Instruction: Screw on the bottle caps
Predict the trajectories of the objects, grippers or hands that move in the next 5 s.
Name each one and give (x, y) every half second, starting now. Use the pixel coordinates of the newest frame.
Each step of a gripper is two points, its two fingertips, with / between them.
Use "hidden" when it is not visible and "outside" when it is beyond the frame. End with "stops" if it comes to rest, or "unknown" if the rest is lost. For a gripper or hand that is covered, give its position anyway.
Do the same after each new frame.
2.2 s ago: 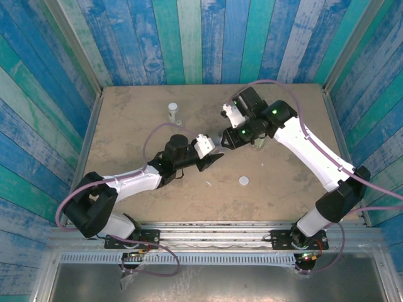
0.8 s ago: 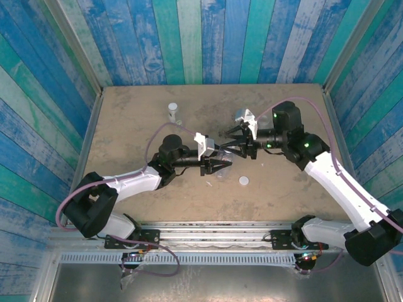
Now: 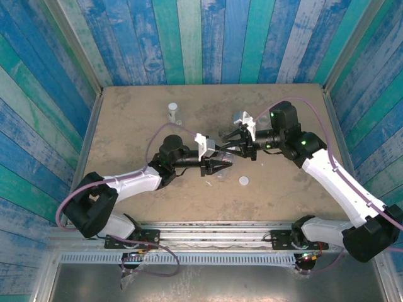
clear bottle with purple label: (225, 162) (225, 153) (225, 147) (224, 148) (224, 152) (225, 153) (225, 153) (222, 148) (214, 136) (209, 126) (209, 126)
small white printed cap: (230, 148) (228, 140) (228, 134) (229, 136) (229, 138) (229, 139) (230, 139) (230, 138) hidden hidden hidden
robot's left gripper: (230, 153)/(231, 163) (227, 142)/(231, 151) (227, 136)/(232, 145) (228, 135)/(234, 152) (230, 138)/(235, 153) (231, 142)/(234, 152) (231, 142)/(234, 153) (217, 141)/(227, 160) (187, 145)/(204, 160) (182, 149)/(200, 161) (183, 149)/(200, 162)
robot's right gripper: (222, 148)/(223, 142) (219, 137)/(223, 131) (222, 130)/(228, 126) (222, 134)/(228, 130) (221, 134)/(227, 130) (221, 137)/(228, 130) (224, 141)/(230, 134) (225, 135)/(230, 130) (212, 115)/(217, 111) (205, 112)/(210, 109) (203, 113)/(211, 108)

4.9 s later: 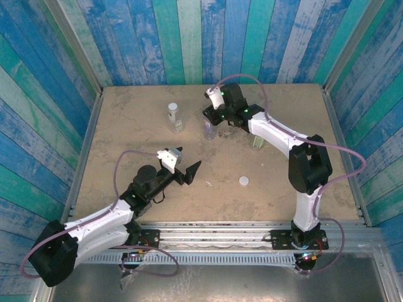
wide-mouth bottle with green label: (260, 133) (260, 133) (260, 133) (260, 133) (261, 133) (263, 133) (264, 132) (263, 132) (259, 135) (254, 143) (240, 149)
robot's left gripper: (183, 149)/(200, 162) (185, 151)/(202, 165) (202, 146)/(216, 163) (236, 131)/(249, 148) (249, 122)/(266, 134) (256, 127)/(274, 137) (256, 126)/(275, 136) (257, 128)/(270, 135) (256, 131)/(267, 137) (251, 137)/(261, 145) (234, 144)/(244, 154)
robot's right gripper: (204, 113)/(211, 108) (200, 115)/(213, 105) (220, 110)/(239, 99) (260, 116)/(284, 110) (274, 115)/(301, 110) (276, 120)/(303, 115) (274, 122)/(301, 117) (272, 124)/(298, 118) (270, 125)/(295, 120) (265, 127)/(290, 122) (254, 133)/(273, 124)

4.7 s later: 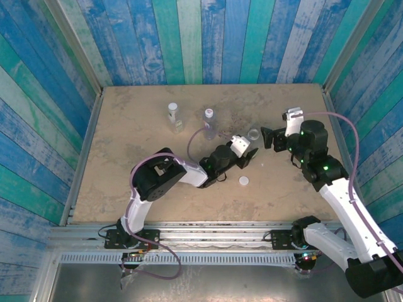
wide-mouth bottle with green label: (251, 146) (232, 152) (223, 159) (222, 161) (220, 163) (220, 163) (220, 163) (220, 163) (221, 162) stops
robot's left gripper: (247, 140)/(256, 149) (228, 146)/(237, 156) (221, 152)/(228, 165) (221, 155)/(227, 168) (221, 153)/(228, 166) (222, 153)/(229, 167) (222, 152)/(230, 168) (222, 152)/(230, 168) (224, 154)/(229, 165) (221, 153)/(227, 165) (221, 152)/(227, 164)
robot's right gripper: (263, 128)/(287, 122) (246, 139)/(263, 128) (224, 155)/(234, 141) (219, 148)/(224, 141) (218, 147)/(222, 140) (216, 148)/(220, 141) (217, 147)/(220, 141) (217, 149)/(221, 142) (218, 148)/(221, 141) (219, 150)/(230, 137) (218, 153)/(226, 145)

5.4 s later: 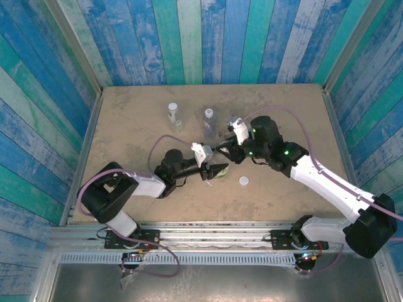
wide-mouth bottle with green label: (222, 160) (222, 162) (222, 162) (221, 163) (219, 167) stops
robot's left gripper: (222, 151)/(228, 164) (223, 151)/(229, 166) (223, 154)/(228, 165) (221, 155)/(226, 166) (219, 159)/(224, 170) (217, 160)/(222, 172) stops
robot's right gripper: (217, 148)/(223, 143) (217, 151)/(222, 145) (216, 153)/(222, 146) (225, 157)/(239, 143) (241, 170)/(257, 161) (239, 180)/(253, 174) (238, 183)/(251, 177) (239, 183)/(249, 179) (239, 182)/(248, 179) (239, 182)/(247, 179) (238, 177)/(246, 174)

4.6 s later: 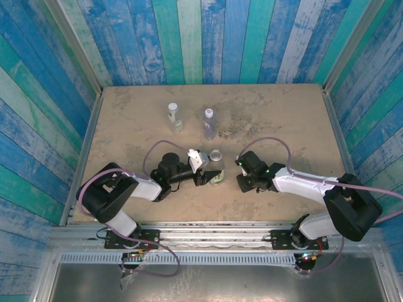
large white cap: hidden (241, 182) hidden hidden hidden hidden hidden hidden hidden (219, 153) (219, 154)
robot's right gripper: (240, 182)/(247, 179) (237, 175)/(246, 171) (235, 181)/(246, 175) (235, 183)/(244, 179) (236, 183)/(243, 179) (235, 183)/(244, 179) (237, 184)/(244, 180) (234, 168)/(242, 164) (227, 152)/(234, 148) (217, 150)/(224, 145) (214, 156)/(220, 150)

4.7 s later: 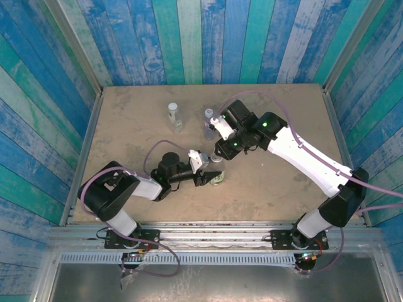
robot's right gripper: (216, 153)/(223, 147) (213, 156)/(220, 150) (214, 158)/(220, 152) (214, 158)/(220, 153) (214, 159)/(220, 153) (213, 159)/(220, 152) (212, 158)/(219, 152) (212, 159)/(219, 152) (212, 161)/(220, 152) (213, 155)/(223, 146) (218, 155)/(223, 150)

